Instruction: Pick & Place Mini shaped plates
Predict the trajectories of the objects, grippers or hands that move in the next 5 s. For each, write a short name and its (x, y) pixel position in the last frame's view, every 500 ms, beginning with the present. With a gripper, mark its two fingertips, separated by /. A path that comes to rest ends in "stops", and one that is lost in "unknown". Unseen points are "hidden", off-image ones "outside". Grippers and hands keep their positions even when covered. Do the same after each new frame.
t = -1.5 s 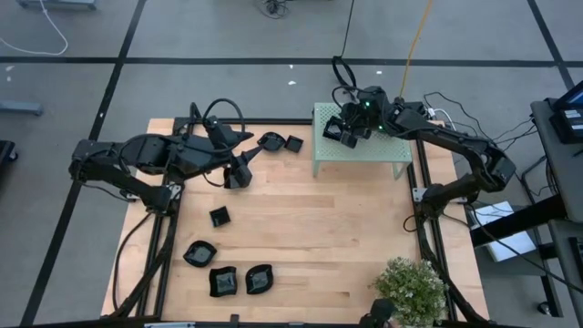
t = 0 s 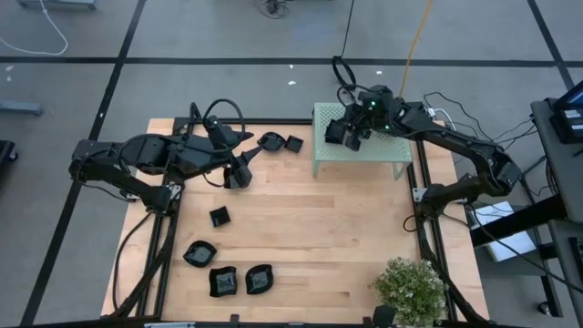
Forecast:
robot's right gripper: (338, 121)/(338, 121) (337, 119)/(337, 119) (338, 111)/(338, 111) (338, 123)/(338, 123) (337, 126)/(337, 124) (338, 130)/(337, 125) (343, 134)/(342, 130) (342, 138)/(340, 133) (340, 135)/(340, 134) stops

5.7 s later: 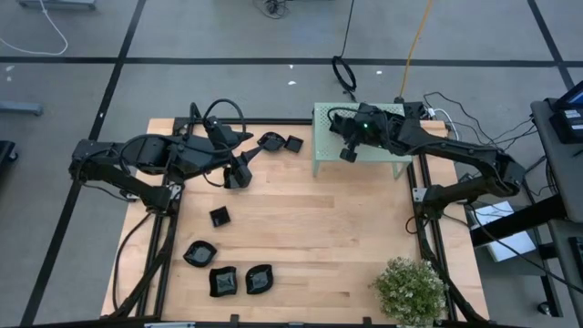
black wavy rectangular plate: (237, 176) (237, 176) (237, 176) (237, 176) (237, 176) (239, 177) (243, 179) (286, 193) (303, 205) (312, 217) (312, 217)
robot's left gripper: (255, 134)/(263, 146) (255, 134)/(263, 146) (255, 134)/(263, 146) (246, 153)/(253, 162) (229, 181)/(229, 191) (241, 184)/(243, 194) (255, 190)/(255, 191) (296, 203)/(296, 203) (310, 226)/(310, 226) (315, 222)/(315, 226) (303, 212)/(304, 223)
robot's right gripper: (339, 129)/(339, 129) (340, 129)/(341, 127) (341, 125)/(344, 119) (354, 106)/(357, 101) (357, 108)/(360, 102) (357, 113)/(360, 107) (358, 112)/(360, 107) (352, 115)/(355, 110) (338, 142)/(339, 137) (336, 170)/(336, 164) (327, 213)/(325, 204)

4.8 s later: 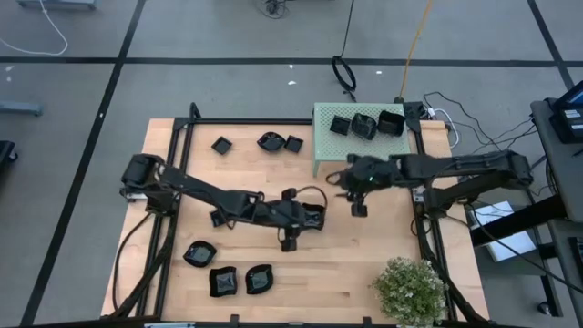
black wavy rectangular plate: (312, 217) (312, 217) (312, 217) (312, 218) (312, 220) (312, 219) (312, 216) (314, 203) (363, 140) (385, 118) (390, 117)
robot's left gripper: (311, 218)/(312, 228) (296, 205)/(298, 215) (295, 208)/(297, 218) (295, 208)/(297, 218) (300, 205)/(301, 216) (303, 202)/(303, 213) (303, 203)/(303, 213) (302, 204)/(303, 214) (304, 182)/(306, 193) (302, 139)/(306, 147) (299, 125)/(304, 133)
robot's right gripper: (335, 195)/(334, 187) (315, 234)/(313, 225) (308, 235)/(307, 224) (310, 226)/(310, 226) (323, 204)/(323, 204) (317, 229)/(316, 220) (310, 232)/(310, 224) (311, 220)/(311, 220) (354, 149)/(354, 149) (378, 128)/(378, 128) (386, 125)/(386, 125)

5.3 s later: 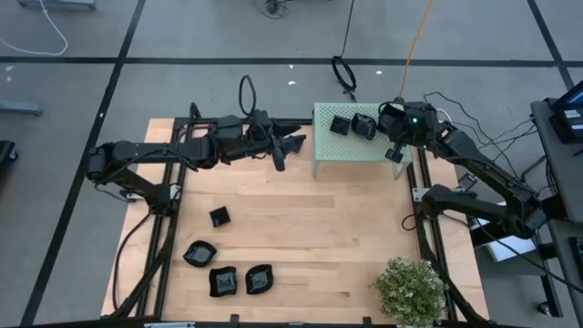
small black square plate: (220, 217) (220, 217) (220, 217) (220, 217) hidden hidden hidden hidden (308, 162) (322, 189) (318, 197)
robot's left gripper: (301, 126)/(305, 135) (300, 123)/(304, 131) (298, 123)/(303, 130) (263, 189)/(268, 195) (216, 221)/(222, 229) (216, 215)/(223, 221) (235, 213)/(235, 213) (286, 185)/(287, 186) (315, 172)/(315, 172) (324, 194)/(324, 195) (322, 201)/(321, 203)
robot's right gripper: (387, 129)/(387, 129) (387, 131)/(388, 129) (392, 125)/(395, 120) (391, 111)/(396, 107) (393, 102)/(397, 97) (390, 102)/(394, 98) (390, 102)/(394, 98) (390, 102)/(394, 98) (387, 105)/(391, 100) (379, 109)/(382, 104) (374, 114)/(377, 109)

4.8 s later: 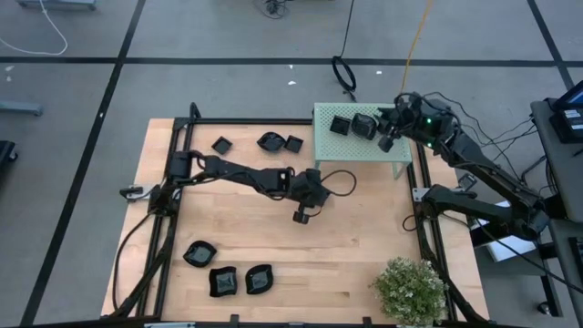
black leaf-shaped plate: (271, 141) hidden hidden hidden hidden hidden hidden (300, 189) (302, 221) (309, 234) (311, 237)
robot's left gripper: (321, 201)/(321, 201) (322, 198)/(323, 207) (284, 149)/(287, 160) (273, 144)/(278, 152) (276, 142)/(279, 150) (274, 148)/(277, 154) (278, 156)/(278, 156) (298, 199)/(298, 199) (299, 229)/(299, 230) (311, 241)/(311, 246) (324, 236)/(324, 249)
robot's right gripper: (374, 114)/(377, 109) (374, 110)/(377, 105) (374, 110)/(377, 105) (374, 109)/(378, 105) (374, 109)/(378, 105) (374, 109)/(378, 105) (374, 110)/(378, 105) (373, 109)/(377, 105) (359, 129)/(362, 124) (350, 157)/(351, 152) (348, 182)/(349, 177)

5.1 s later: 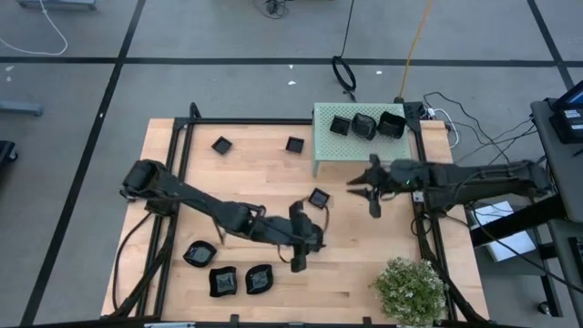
small black square plate: (318, 198) (318, 198) (318, 198) (318, 198) (316, 199) (317, 196) (328, 163) (339, 131) (342, 119) stops
robot's left gripper: (325, 232)/(326, 245) (320, 218)/(321, 232) (315, 212)/(315, 227) (315, 211)/(315, 226) (315, 210)/(315, 227) (315, 210)/(315, 226) (315, 193)/(316, 211) (307, 137)/(315, 151) (303, 116)/(312, 129) (301, 107)/(311, 120) (301, 107)/(311, 119)
robot's right gripper: (347, 190)/(347, 184) (335, 219)/(335, 214) (319, 215)/(320, 206) (314, 212)/(316, 201) (315, 210)/(316, 206) (313, 206)/(313, 206) (330, 162)/(330, 162) (344, 123)/(344, 123) (342, 125)/(342, 125) stops

